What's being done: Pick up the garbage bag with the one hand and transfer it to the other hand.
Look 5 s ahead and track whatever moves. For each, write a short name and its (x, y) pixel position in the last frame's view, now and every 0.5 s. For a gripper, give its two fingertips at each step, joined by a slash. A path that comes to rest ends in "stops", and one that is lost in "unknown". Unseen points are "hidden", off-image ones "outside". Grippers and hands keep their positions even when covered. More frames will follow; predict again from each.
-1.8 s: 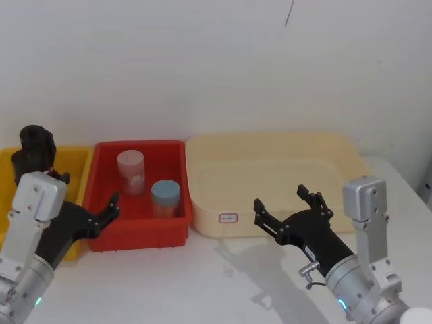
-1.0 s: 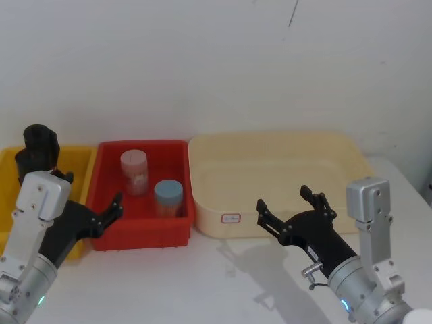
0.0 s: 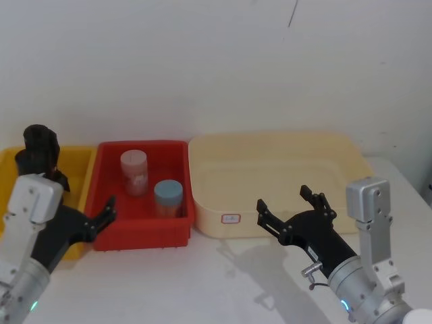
black garbage bag roll: (37, 190) (37, 190) (37, 190) (37, 190) (37, 190) (37, 190) (40, 179) (50, 150) (60, 121) (95, 102) (140, 105)
left gripper: (61, 178)/(113, 198) (26, 192)/(78, 207) (8, 182)/(58, 198) (7, 177)/(56, 192) (9, 171)/(57, 186) (15, 167)/(56, 179) (22, 155)/(57, 164) (32, 125)/(67, 134) (42, 94)/(78, 105) (79, 75)/(113, 87) (126, 76)/(158, 91)
right gripper: (260, 202)/(304, 188) (260, 202)/(304, 188) (259, 202)/(303, 188) (258, 201)/(301, 187) (257, 201)/(300, 187) (257, 201)/(300, 187) (257, 201)/(300, 187) (257, 201)/(300, 187) (257, 201)/(300, 187) (251, 192)/(293, 175) (224, 178)/(266, 156)

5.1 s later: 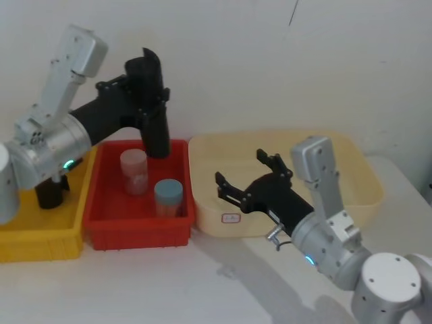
black garbage bag roll: (149, 106) (175, 107) (185, 108) (192, 110) (196, 113) (196, 113) (196, 113) (199, 112) (215, 110) (242, 114) (258, 127)
left gripper: (136, 76)/(167, 92) (164, 77)/(194, 93) (174, 78)/(204, 95) (181, 80)/(210, 97) (184, 83)/(213, 100) (183, 84)/(212, 101) (181, 85)/(211, 102) (178, 87)/(213, 104) (178, 86)/(215, 107) (168, 86)/(207, 110) (142, 92)/(182, 114)
right gripper: (218, 175)/(259, 152) (192, 164)/(232, 140) (190, 154)/(230, 130) (189, 147)/(228, 123) (188, 144)/(227, 123) (189, 142)/(221, 122) (190, 140)/(217, 121) (193, 136)/(218, 122) (203, 131)/(227, 122) (223, 131)/(247, 124) (239, 138)/(264, 129)

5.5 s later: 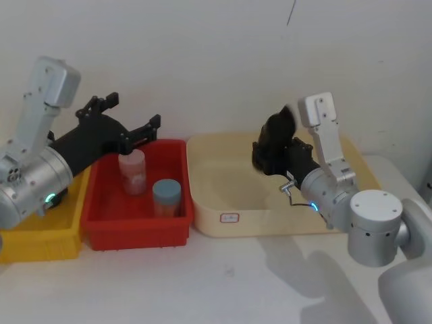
black garbage bag roll: (273, 141) (269, 159) stops
left gripper: (115, 97)/(158, 118) (100, 101)/(144, 122) (95, 102)/(139, 123) (93, 103)/(137, 123) (88, 104)/(133, 123) (68, 113)/(115, 129) (52, 121)/(100, 136) (48, 123)/(95, 138) stops
right gripper: (255, 145)/(281, 134) (250, 155)/(288, 138) (249, 157)/(286, 138) (232, 159)/(270, 134) (207, 163)/(241, 136) (182, 170)/(215, 141) (166, 177)/(199, 149) (154, 183)/(186, 156) (141, 190)/(173, 162) (139, 193)/(169, 164) (136, 197)/(165, 167)

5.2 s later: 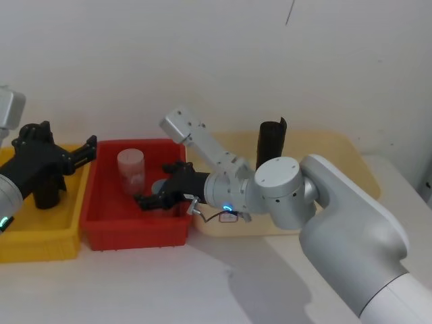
toothpick jar with blue lid: (167, 198) (167, 198) (167, 198) (167, 198) (168, 198) (169, 187) (169, 169) (188, 134) (227, 140) (218, 190) (218, 190)
right gripper: (135, 198)/(164, 167) (140, 201)/(166, 169) (145, 204)/(169, 170) (150, 205)/(173, 170) (154, 201)/(171, 173) (155, 187)/(172, 162) (156, 164)/(174, 139) (175, 124)/(199, 103) (217, 128)/(243, 113) (240, 138)/(277, 122) (220, 151)/(256, 134)

